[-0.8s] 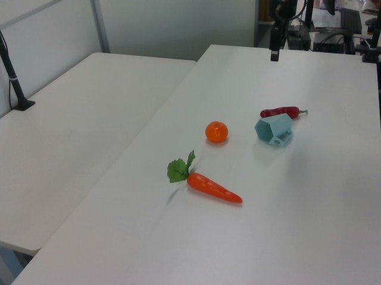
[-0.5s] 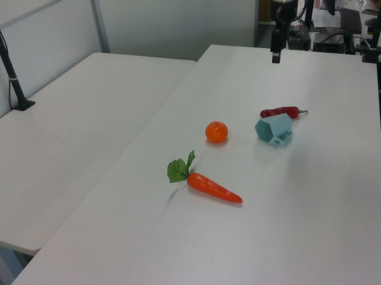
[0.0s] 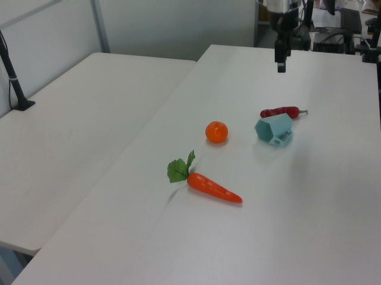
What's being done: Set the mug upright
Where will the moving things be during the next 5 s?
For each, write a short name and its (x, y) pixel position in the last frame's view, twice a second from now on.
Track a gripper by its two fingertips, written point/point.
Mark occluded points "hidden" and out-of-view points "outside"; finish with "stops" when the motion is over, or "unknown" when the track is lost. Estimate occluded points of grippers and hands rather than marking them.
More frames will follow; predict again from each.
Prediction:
teal hexagonal mug: (274, 129) (274, 129) (274, 129) (274, 129) (279, 128) (285, 123) (268, 122) (253, 129) (260, 137) stops
gripper: (288, 57)/(282, 72) (286, 84)/(275, 102) (285, 111)/(269, 130) (279, 112)/(266, 128) (281, 115)/(275, 126) (291, 113)/(290, 115) (274, 112)/(274, 114) (252, 123)/(253, 124) (253, 128)/(253, 131) (253, 101)/(254, 116) (278, 59)/(272, 73)

